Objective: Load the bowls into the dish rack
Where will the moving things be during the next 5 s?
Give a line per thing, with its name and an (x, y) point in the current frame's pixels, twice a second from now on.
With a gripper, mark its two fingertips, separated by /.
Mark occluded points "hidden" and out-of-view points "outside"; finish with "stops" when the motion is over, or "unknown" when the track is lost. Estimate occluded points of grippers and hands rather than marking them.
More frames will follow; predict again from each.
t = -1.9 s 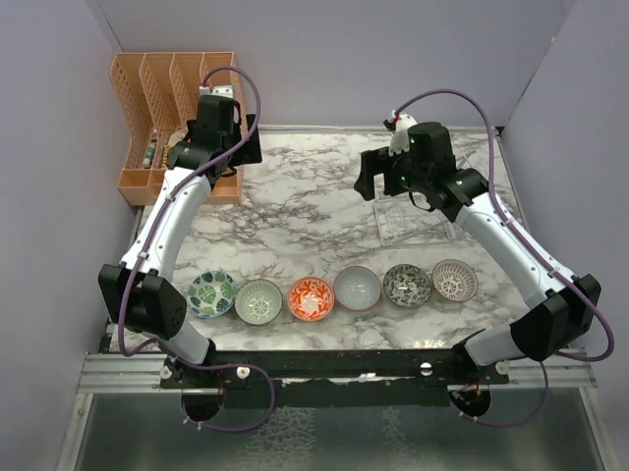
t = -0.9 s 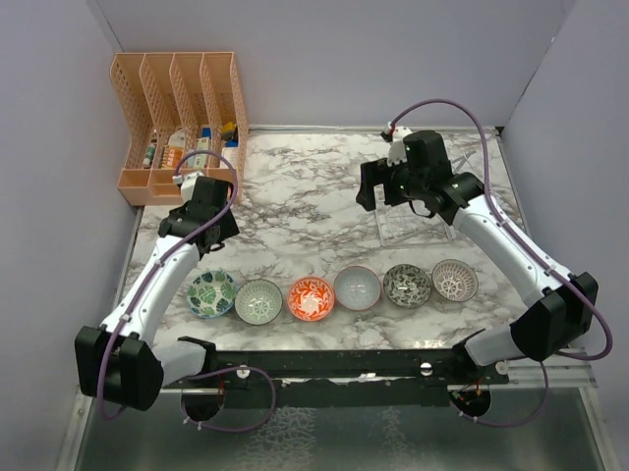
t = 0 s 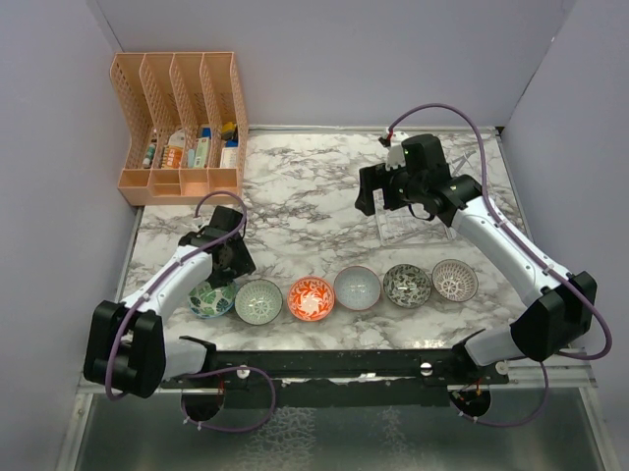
green leaf-patterned bowl: (212, 293) (214, 290) (216, 275) (262, 234) (319, 199) (378, 191) (393, 193) (394, 201) (393, 207) (393, 209) (394, 213)
robot's left gripper: (229, 283)/(250, 273) (235, 283)/(242, 280) (237, 264)/(238, 263) (253, 238)/(253, 238) (320, 185)/(320, 184) (371, 172)/(371, 172) (386, 181)/(386, 180) (383, 190)/(383, 189) (381, 196)/(381, 195) (383, 198)/(383, 198) (384, 200)/(384, 199)
robot's right gripper: (356, 205)/(387, 194) (357, 205)/(388, 193) (363, 189)/(396, 180) (377, 164)/(412, 160) (401, 135)/(437, 138) (405, 138)/(440, 143) (407, 141)/(442, 146) (407, 141)/(442, 146) (407, 142)/(442, 146) (405, 144)/(440, 148) (402, 146)/(437, 149)

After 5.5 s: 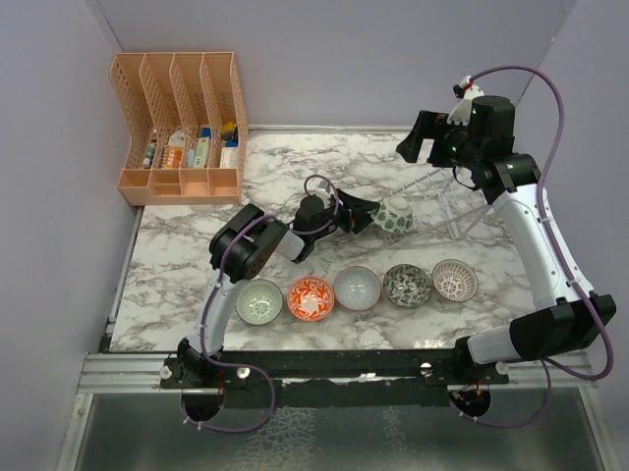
green leaf-patterned bowl: (394, 216) (397, 210) (398, 206) (395, 206) (395, 207) (390, 209) (391, 206) (392, 200) (391, 195) (392, 210) (394, 205)
robot's left gripper: (377, 214)/(378, 204) (381, 205)/(383, 195) (385, 196)/(389, 190) (385, 195)/(389, 189) (381, 203)/(384, 199) (380, 208)/(385, 198) (378, 205)/(379, 201) (382, 192)/(382, 190) (382, 187)/(381, 186) (381, 200)/(380, 199) (381, 197)/(381, 196)

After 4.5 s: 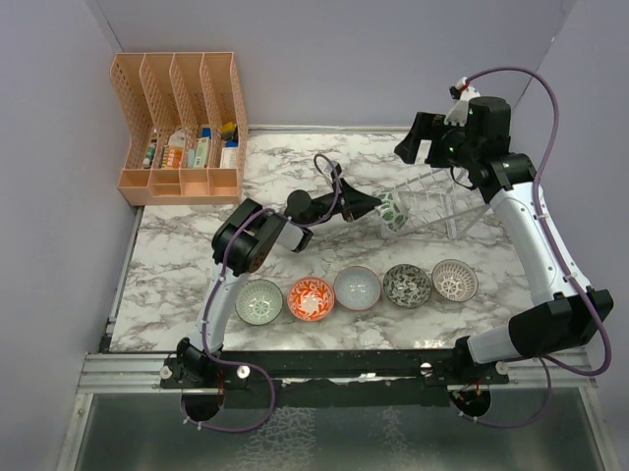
robot's left gripper: (380, 201)/(380, 200) (381, 196)/(381, 196) (379, 191)/(378, 190) (384, 191)/(384, 190) (386, 195)/(386, 195) (386, 198)/(386, 197) (379, 204)/(379, 198) (374, 195)/(374, 189) (376, 194)/(376, 186) (369, 175)/(377, 168) (363, 184)/(384, 191)
robot's right gripper: (397, 149)/(431, 151) (398, 146)/(431, 148) (398, 146)/(432, 148) (397, 148)/(431, 149) (396, 147)/(430, 148) (395, 147)/(429, 149) (394, 148)/(427, 149) (392, 149)/(425, 149) (392, 147)/(425, 148) (396, 142)/(430, 144) (402, 123)/(437, 124)

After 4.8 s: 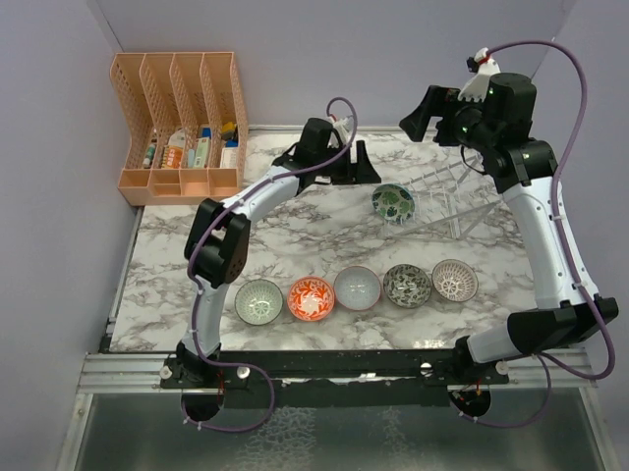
green leaf-patterned bowl: (393, 203) (393, 203) (395, 202) (395, 201) (379, 201) (333, 207) (309, 224) (302, 222) (297, 220) stops
robot's left gripper: (363, 182)/(380, 180) (363, 186)/(381, 199) (377, 191)/(389, 201) (381, 198)/(382, 198) (369, 196)/(369, 196) (314, 213)/(315, 213) (291, 223)/(293, 223) (280, 226)/(285, 226) (266, 218)/(282, 218) (257, 202)/(274, 201) (278, 267)/(293, 267)
robot's right gripper: (402, 122)/(437, 124) (402, 123)/(437, 125) (399, 125)/(433, 127) (399, 125)/(433, 127) (399, 125)/(433, 127) (398, 129)/(432, 131) (396, 136)/(429, 138) (398, 136)/(431, 138) (396, 153)/(429, 155) (387, 188)/(418, 189) (385, 169)/(416, 170)

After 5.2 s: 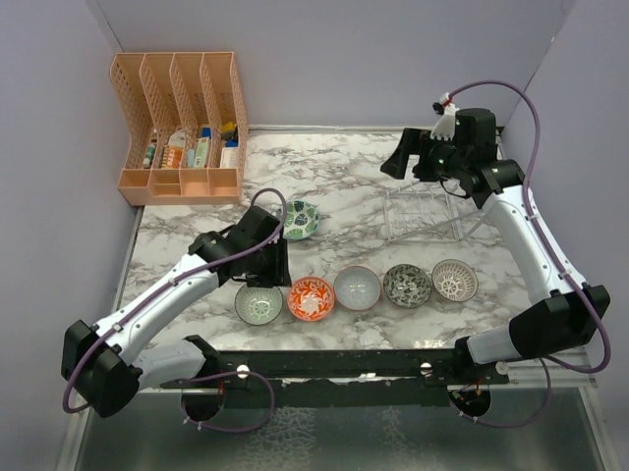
pale green patterned bowl: (258, 301) (258, 301) (258, 301) (257, 301) (252, 307) (245, 308) (260, 272) (308, 223) (380, 191) (400, 197) (409, 194)
robot's left gripper: (275, 286)/(291, 285) (268, 309)/(283, 307) (273, 310)/(288, 311) (268, 319)/(282, 320) (273, 318)/(279, 318) (267, 305)/(268, 305) (270, 288)/(270, 288) (337, 210)/(338, 210) (388, 182)/(388, 182) (399, 187)/(399, 186) (402, 181)/(402, 181)
robot's right gripper: (382, 168)/(412, 169) (381, 170)/(410, 172) (381, 174)/(410, 175) (381, 174)/(410, 175) (381, 173)/(411, 174) (385, 170)/(416, 170) (387, 169)/(418, 169) (404, 130)/(438, 133) (428, 90)/(460, 99) (426, 93)/(457, 102) (424, 95)/(454, 104)

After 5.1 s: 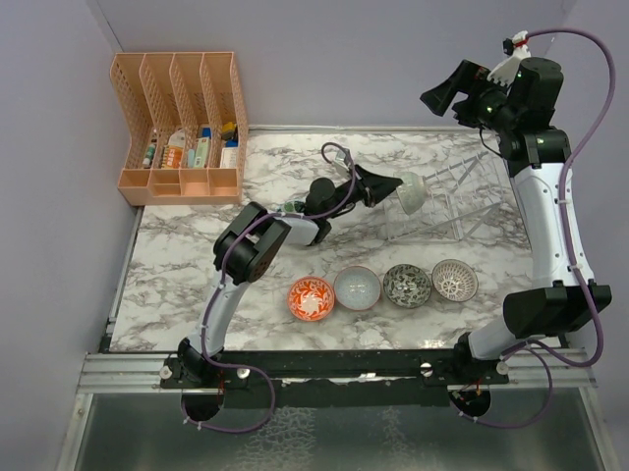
pale green patterned bowl: (411, 192) (409, 200) (408, 200) (411, 198) (417, 202) stops
robot's left gripper: (401, 181)/(401, 180) (398, 188)/(398, 187) (397, 189)/(396, 189) (400, 186)/(400, 186) (407, 191)/(407, 191) (407, 193)/(407, 191) (403, 204)/(404, 196) (399, 205)/(402, 195) (401, 203)/(406, 188) (401, 201)/(410, 181) (403, 197)/(412, 177)
robot's right gripper: (423, 96)/(454, 105) (422, 98)/(452, 108) (419, 100)/(448, 110) (417, 102)/(446, 112) (416, 103)/(444, 112) (415, 104)/(443, 112) (413, 106)/(441, 115) stops

